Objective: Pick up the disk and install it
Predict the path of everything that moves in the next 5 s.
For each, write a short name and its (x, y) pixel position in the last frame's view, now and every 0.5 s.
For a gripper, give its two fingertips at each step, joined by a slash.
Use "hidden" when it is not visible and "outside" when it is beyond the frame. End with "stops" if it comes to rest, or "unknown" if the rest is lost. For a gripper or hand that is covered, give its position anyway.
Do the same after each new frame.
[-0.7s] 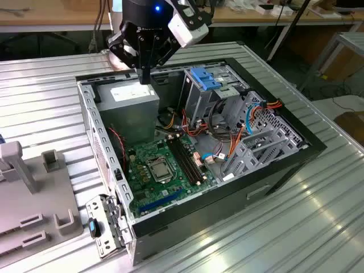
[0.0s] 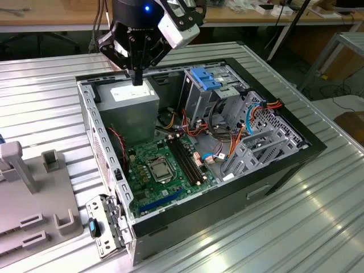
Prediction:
gripper: (139, 83)/(138, 83) (135, 84)/(135, 84) (132, 84)/(132, 85) (128, 85)/(128, 85) (124, 86)/(124, 86) (121, 86)/(120, 86) (114, 87)/(114, 87) (108, 88)/(108, 88) (104, 89)/(103, 89) (98, 90)/(98, 90) (87, 85)/(86, 85)

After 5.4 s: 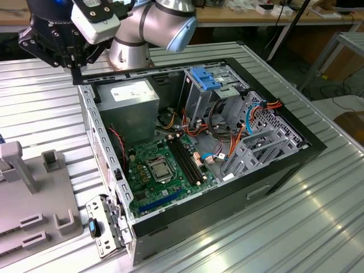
gripper: (78, 83)/(78, 83) (65, 82)/(65, 82) (42, 84)/(42, 84) (25, 86)/(25, 86) (6, 89)/(6, 89) outside outside outside outside outside outside

